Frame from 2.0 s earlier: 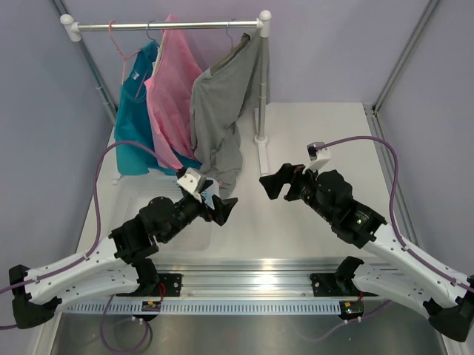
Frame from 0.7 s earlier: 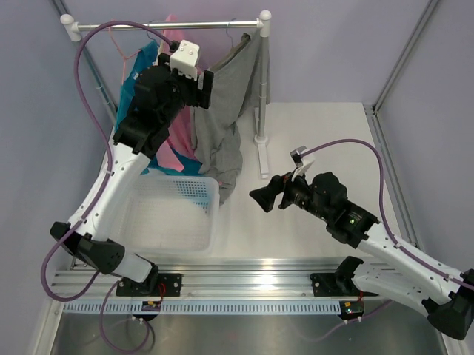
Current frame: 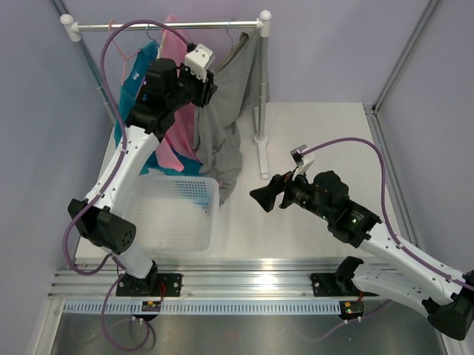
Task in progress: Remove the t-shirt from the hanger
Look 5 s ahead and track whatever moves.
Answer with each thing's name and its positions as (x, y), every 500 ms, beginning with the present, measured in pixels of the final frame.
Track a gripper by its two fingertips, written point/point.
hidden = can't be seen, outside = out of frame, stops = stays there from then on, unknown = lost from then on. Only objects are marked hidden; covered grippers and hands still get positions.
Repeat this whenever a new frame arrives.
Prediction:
grey t-shirt: (224, 112) (221, 109) (217, 102) (214, 110) (217, 121) (231, 137) (252, 157) (258, 174) (265, 178) (271, 177) (272, 177)
taupe hanger: (228, 61) (223, 59) (211, 48) (206, 61) (212, 80) (233, 113) (265, 143) (280, 161) (293, 164) (306, 161) (317, 156)
pink t-shirt: (176, 96) (176, 96) (172, 96) (172, 96) (173, 96) (177, 97) (180, 101) (182, 104) (182, 105) stops
robot's left gripper: (209, 82)/(217, 87) (208, 81)/(209, 82) (197, 73)/(198, 74) (191, 83)/(192, 84) (192, 108)/(193, 108) (203, 141)/(204, 142) (235, 169)/(235, 170) (248, 182)/(248, 182) (245, 173)/(251, 198) (236, 181)/(242, 202) (231, 176)/(231, 177)
robot's right gripper: (251, 192)/(270, 182) (252, 192)/(271, 182) (252, 192)/(271, 181) (252, 191)/(272, 181) (251, 192)/(271, 181) (279, 169)/(299, 153) (282, 142)/(301, 129) (277, 140)/(281, 138) (291, 145)/(291, 145) (305, 140)/(305, 140) (323, 130)/(323, 130)

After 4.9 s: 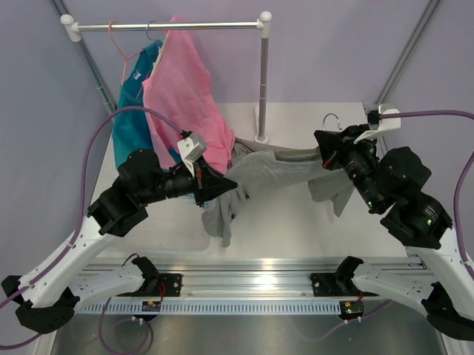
grey t-shirt: (273, 177) (272, 177) (270, 176) (270, 178) (269, 186) (268, 190) (270, 188) stops
taupe hanger: (316, 155) (320, 159) (324, 163) (328, 169) (322, 182) (317, 190) (318, 199) (320, 204) (326, 202) (307, 183) (293, 178)
robot's left gripper: (237, 183)/(237, 183) (214, 168)/(215, 168) (244, 175)/(244, 175) (251, 173)/(259, 176) (267, 154)/(285, 163) (299, 180)/(303, 187) (311, 160)/(311, 160) (308, 159)/(308, 159) (283, 153)/(295, 156) (260, 144)/(281, 155) (252, 159)/(269, 179)
robot's right gripper: (319, 131)/(319, 131) (348, 127)/(348, 127) (347, 117)/(347, 117) (326, 125)/(326, 125) (321, 145)/(321, 145) (317, 154)/(317, 154) (330, 167)/(330, 167) (322, 173)/(322, 173) (329, 168)/(329, 168) (311, 151)/(311, 151) (296, 146)/(296, 146)

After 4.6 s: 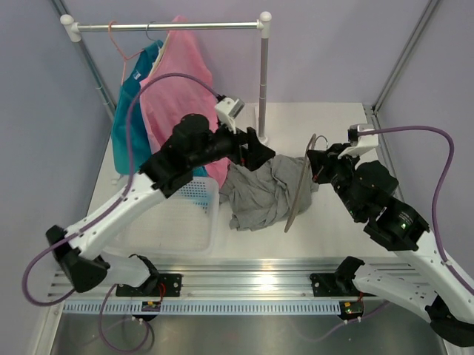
taupe hanger: (304, 180) (291, 178) (279, 176) (273, 172) (270, 168) (267, 168) (264, 170) (261, 172) (258, 181) (256, 188) (257, 189)
robot's left gripper: (254, 139)/(275, 153) (254, 163)/(270, 184) (250, 166)/(268, 188) (249, 167)/(268, 189) (253, 169)/(270, 188) (256, 181)/(260, 185) (255, 175)/(255, 175) (256, 177)/(257, 177) (242, 186)/(243, 187) (239, 194)/(239, 194) (239, 194)/(240, 194)
robot's right gripper: (310, 150)/(310, 150) (294, 145)/(294, 145) (283, 146)/(283, 146) (279, 145)/(279, 145) (277, 143)/(277, 143) (276, 143)/(276, 143) (275, 144)/(275, 144) (258, 143)/(286, 142) (263, 150)/(290, 141) (264, 160)/(276, 151) (264, 154)/(274, 149)

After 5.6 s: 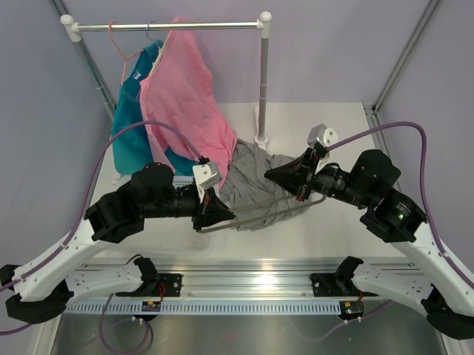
taupe hanger: (265, 209) (254, 203) (222, 165) (212, 86) (223, 63) (225, 58) (223, 58) (229, 60) (226, 63) stops
robot's left gripper: (234, 214)/(234, 215) (222, 213)/(222, 213) (210, 178)/(211, 178) (205, 103)/(206, 104) (213, 82)/(214, 83) (214, 74)/(215, 74) (211, 74)/(212, 74) (203, 76)/(233, 84) (188, 103)/(219, 113) (210, 161)/(235, 173) (195, 174)/(219, 183)
robot's right gripper: (266, 172)/(266, 172) (275, 187)/(292, 159) (327, 165)/(352, 152) (330, 183)/(353, 170) (330, 188)/(352, 175) (330, 191)/(351, 177) (328, 193)/(350, 178) (329, 195)/(350, 179) (312, 182)/(336, 172) (289, 171)/(317, 171) (280, 172)/(305, 176)

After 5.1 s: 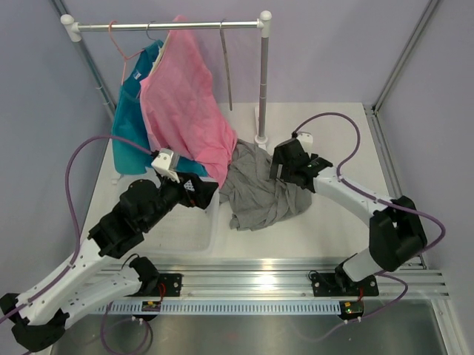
grey t-shirt: (267, 186) (264, 188) (259, 191) (253, 198) (257, 190) (258, 180) (251, 185) (240, 192) (205, 180) (139, 171) (145, 183)
pink t-shirt: (183, 109) (183, 109) (183, 110) (183, 114) (182, 115) (181, 115) (179, 114) (178, 112) (180, 115) (186, 121) (186, 121)
robot's left gripper: (192, 175)/(217, 183) (178, 175)/(202, 178) (200, 178)/(222, 189) (218, 168)/(237, 190) (228, 169)/(237, 202) (249, 172)/(251, 207) (256, 200)/(254, 211) (240, 192)/(240, 193) (202, 156)/(202, 156) (114, 130)/(115, 130) (138, 139)/(139, 139)
robot's right gripper: (277, 173)/(301, 177) (273, 189)/(286, 191) (279, 164)/(279, 164) (259, 171)/(259, 171) (273, 159)/(273, 159) (256, 155)/(256, 155) (254, 147)/(254, 147) (241, 158)/(241, 158) (230, 173)/(242, 160) (247, 172)/(266, 158) (259, 175)/(278, 160)

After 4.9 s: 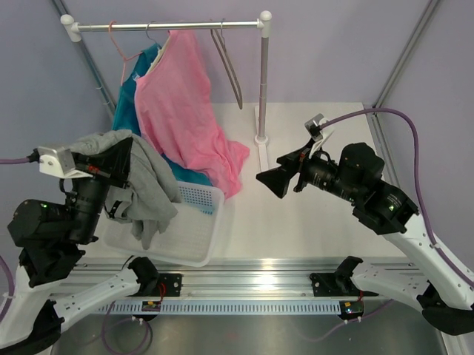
grey t-shirt: (133, 180) (177, 201) (176, 214) (176, 223) stops
robot's left gripper: (129, 136)/(130, 136) (159, 165)/(160, 165) (140, 195)/(152, 187) (130, 193)/(149, 179) (162, 190)/(187, 180) (161, 202)/(186, 187) (163, 201)/(175, 193) (173, 209)/(173, 209) (154, 192)/(178, 178) (186, 176)/(211, 183) (201, 180)/(221, 195)
robot's right gripper: (258, 175)/(277, 159) (262, 181)/(281, 165) (261, 183)/(281, 168) (262, 185)/(281, 169) (260, 185)/(279, 170) (261, 185)/(280, 169) (258, 184)/(278, 169) (255, 185)/(275, 172) (260, 181)/(282, 170) (288, 174)/(313, 172) (291, 177)/(316, 176)

